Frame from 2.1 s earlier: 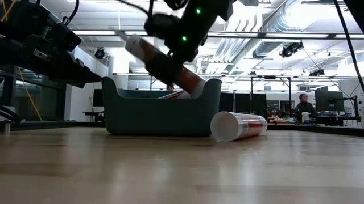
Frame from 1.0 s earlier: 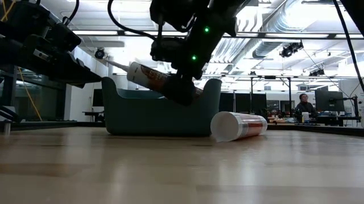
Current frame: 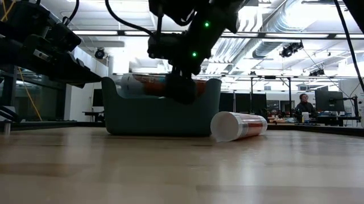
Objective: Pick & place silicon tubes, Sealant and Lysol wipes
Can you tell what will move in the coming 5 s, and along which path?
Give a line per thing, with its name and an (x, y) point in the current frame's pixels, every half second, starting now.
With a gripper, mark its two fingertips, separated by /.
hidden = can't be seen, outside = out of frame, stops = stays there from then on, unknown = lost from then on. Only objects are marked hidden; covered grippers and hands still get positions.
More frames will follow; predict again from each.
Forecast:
white and orange sealant tube: (162, 86) (164, 86) (165, 87) (161, 96) (159, 100) stops
robot's right gripper: (167, 96)/(170, 82) (170, 94)/(175, 80) (171, 95)/(176, 83) (167, 93)/(175, 78) (161, 72)/(169, 59) (206, 58)/(203, 51) (238, 66)/(228, 63) (268, 85)/(248, 82) (277, 106)/(250, 95) (266, 117)/(244, 105) (267, 118)/(242, 106)

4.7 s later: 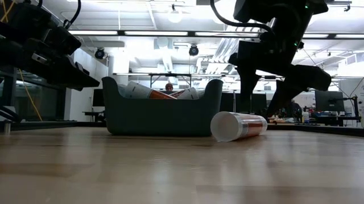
white and orange sealant tube: (241, 126) (241, 126) (241, 126) (243, 126) (252, 126) (271, 127) (292, 128) (299, 128) (298, 123) (296, 113) (294, 104)
robot's right gripper: (266, 117)/(242, 105) (269, 124)/(243, 111) (263, 130)/(240, 113) (259, 132)/(236, 118) (264, 143)/(241, 131) (274, 144)/(257, 139) (298, 151)/(271, 146) (311, 162)/(281, 153) (308, 161)/(283, 153) (300, 158)/(282, 153) (295, 126)/(278, 123)

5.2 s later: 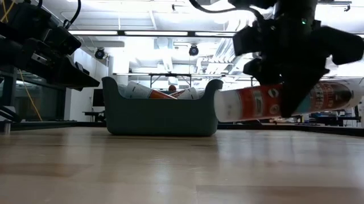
white and orange sealant tube: (293, 100) (259, 84) (225, 67) (196, 58) (173, 61) (177, 73) (175, 83) (171, 88) (168, 91) (171, 96) (170, 96)
robot's right gripper: (286, 118)/(271, 116) (259, 86)/(248, 87) (216, 67)/(210, 68) (188, 70)/(184, 69) (165, 72)/(163, 70) (172, 85)/(168, 83) (169, 97)/(166, 94) (164, 97)/(162, 94) (161, 96)/(159, 91) (159, 85)/(158, 80) (164, 67)/(162, 60)

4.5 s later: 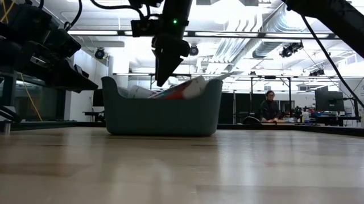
robot's right gripper: (159, 85)/(158, 80) (164, 67)/(162, 60) (184, 52)/(179, 55) (198, 47)/(195, 50) (207, 71)/(207, 71) (230, 61)/(230, 61) (264, 66)/(264, 66) (278, 69)/(278, 69) (281, 65)/(281, 65) (280, 63)/(280, 63) (286, 79)/(286, 79)

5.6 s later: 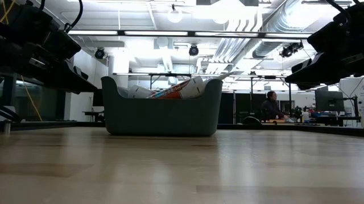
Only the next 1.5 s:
robot's left gripper: (95, 90)/(95, 90) (95, 90)/(95, 90) (96, 84)/(96, 84) (93, 44)/(93, 44)

